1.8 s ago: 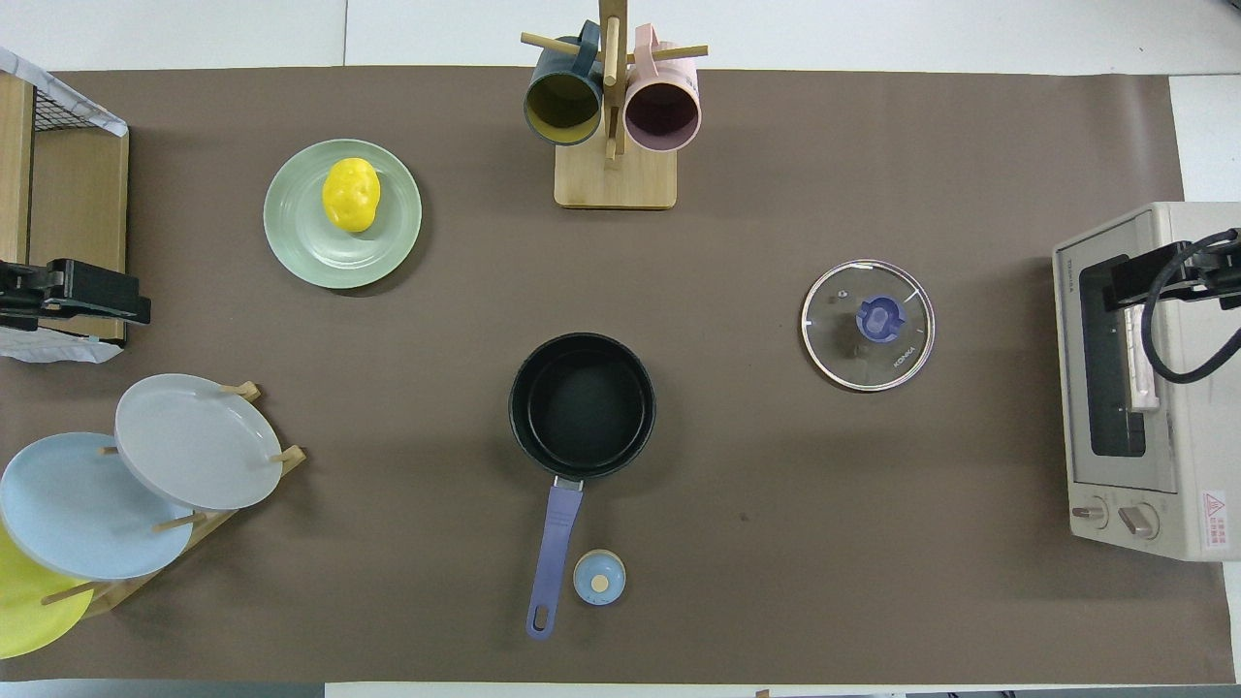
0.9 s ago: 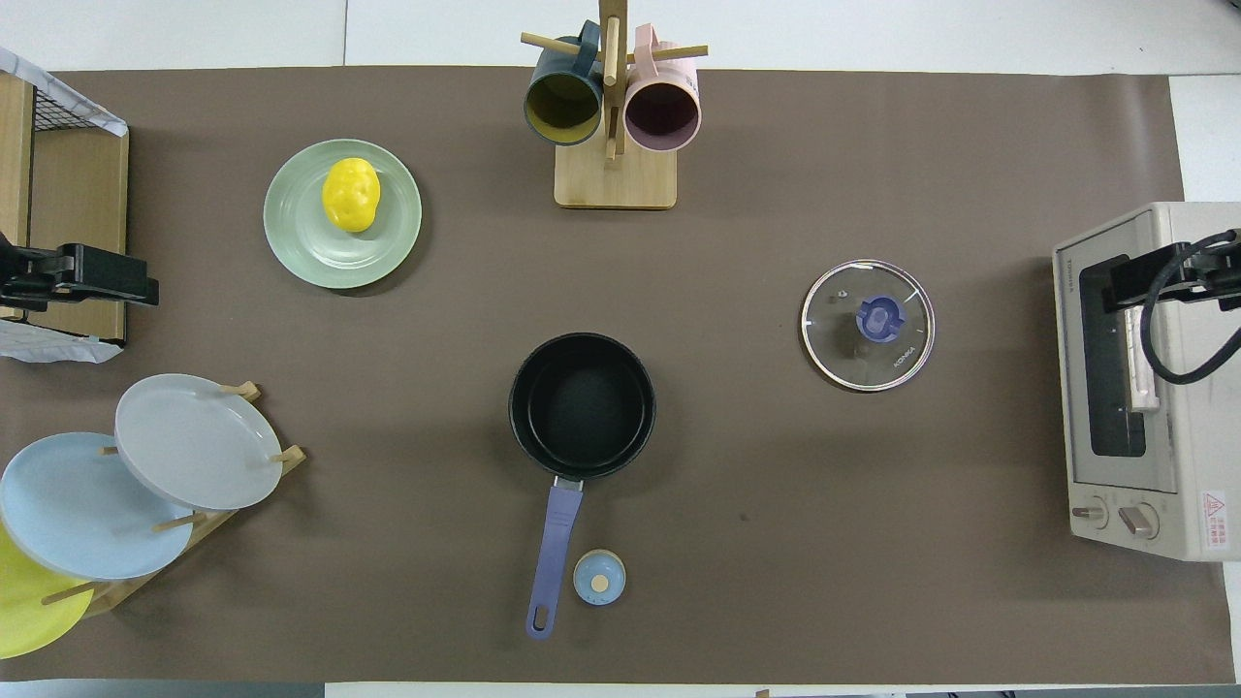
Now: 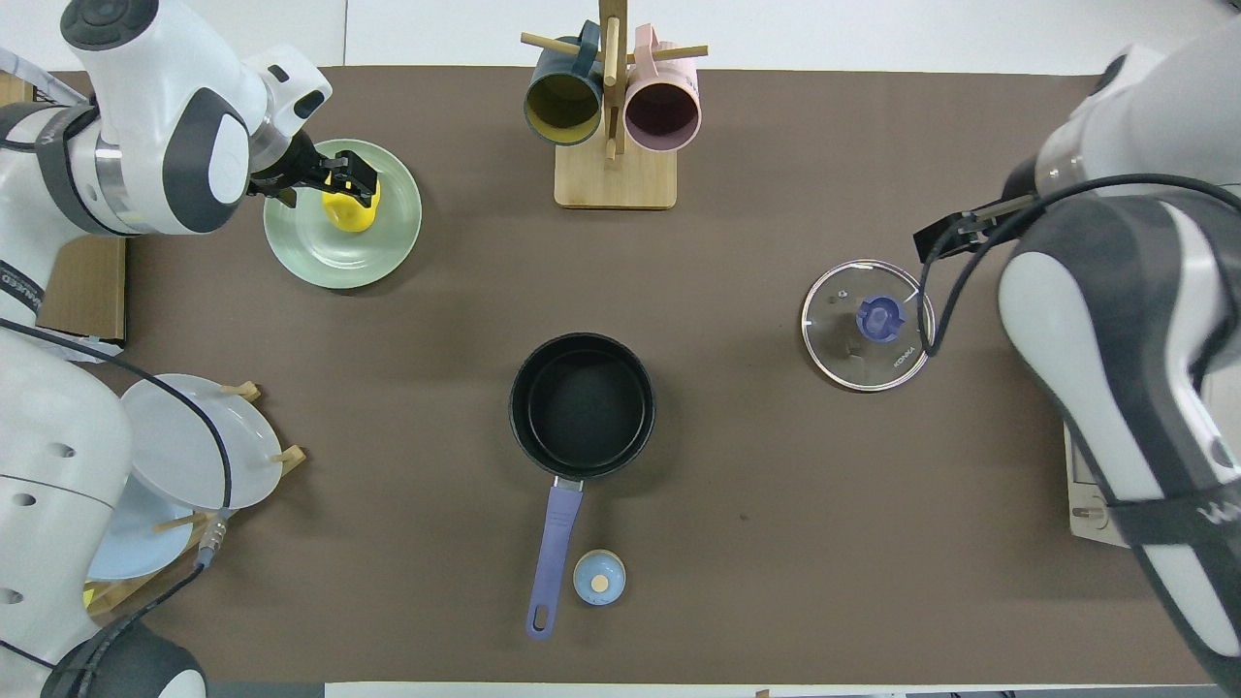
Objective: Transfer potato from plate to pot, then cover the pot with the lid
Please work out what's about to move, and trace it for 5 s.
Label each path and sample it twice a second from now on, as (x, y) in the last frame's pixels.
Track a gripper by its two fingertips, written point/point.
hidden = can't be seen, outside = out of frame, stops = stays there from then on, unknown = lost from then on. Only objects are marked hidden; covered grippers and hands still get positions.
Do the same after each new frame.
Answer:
yellow potato: (351, 194) (351, 194) (351, 194) (375, 243) (405, 297) (501, 383) (569, 418) hidden hidden hidden hidden
glass lid with blue knob: (867, 326) (867, 326) (867, 326) (867, 326) (867, 326) (867, 324) (870, 317) (867, 306) (838, 302) (795, 304) (779, 304)
robot's left gripper: (365, 192)/(297, 193) (380, 195)/(314, 195) (373, 198)/(327, 198) (361, 160)/(309, 166) (442, 297)/(379, 314) (560, 395)/(506, 412) (590, 399)/(541, 413) (599, 415)/(553, 426) (614, 425)/(567, 433) (613, 426)/(566, 432) (617, 417)/(549, 425)
robot's right gripper: (985, 223)/(903, 247) (910, 266)/(843, 289) (913, 294)/(849, 315) (909, 307)/(846, 328) (902, 312)/(850, 330) (897, 314)/(853, 329) (889, 311)/(854, 323) (885, 305)/(856, 315) (863, 295)/(832, 307) (815, 297)/(781, 307) (801, 302)/(767, 311)

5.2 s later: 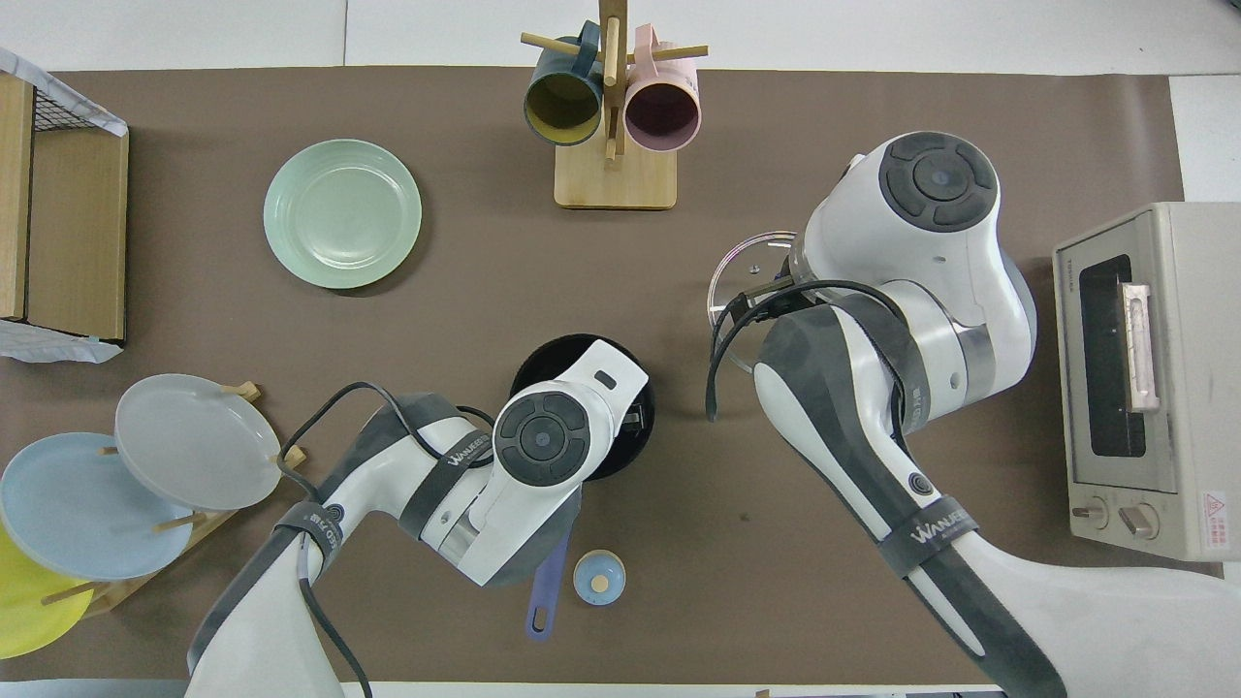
glass lid with blue knob: (779, 304) (707, 324) (566, 401) hidden hidden hidden hidden hidden hidden hidden (586, 405)
robot's left gripper: (599, 406)/(524, 416) (392, 346)/(293, 359) (162, 331)/(60, 337) (114, 336)/(2, 343) (130, 317)/(21, 322) (151, 312)/(42, 315) (168, 311)/(60, 313) stops
robot's right gripper: (797, 303)/(763, 313) (721, 323)/(684, 329) (580, 413)/(543, 413) (582, 395)/(546, 394) (590, 398)/(555, 397) (592, 402)/(557, 401) (596, 408)/(561, 407) (598, 409)/(563, 409) (608, 408)/(543, 407) (607, 386)/(528, 384) (648, 343)/(565, 335)

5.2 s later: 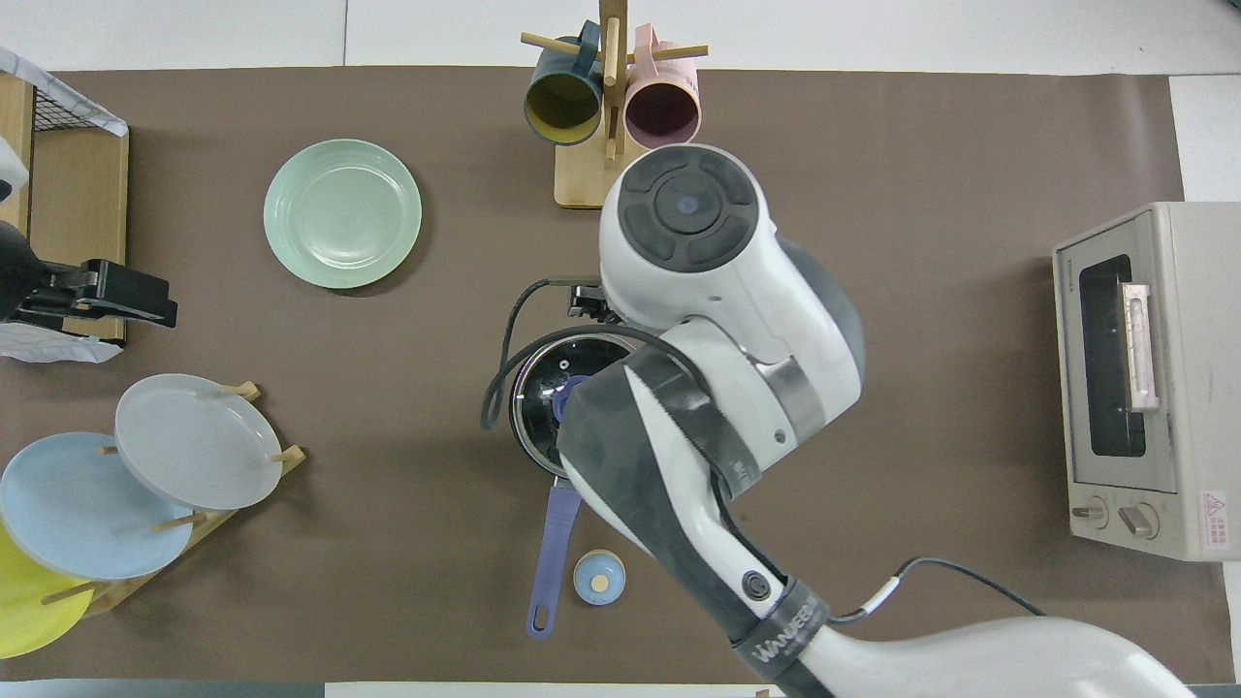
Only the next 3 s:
robot's right gripper: (687, 318)/(601, 313) (944, 246)/(850, 254) (1090, 234)/(992, 242) (1115, 287)/(1012, 297) (1132, 314)/(1028, 323) (1139, 308)/(1035, 317) (1148, 307)/(1044, 314)

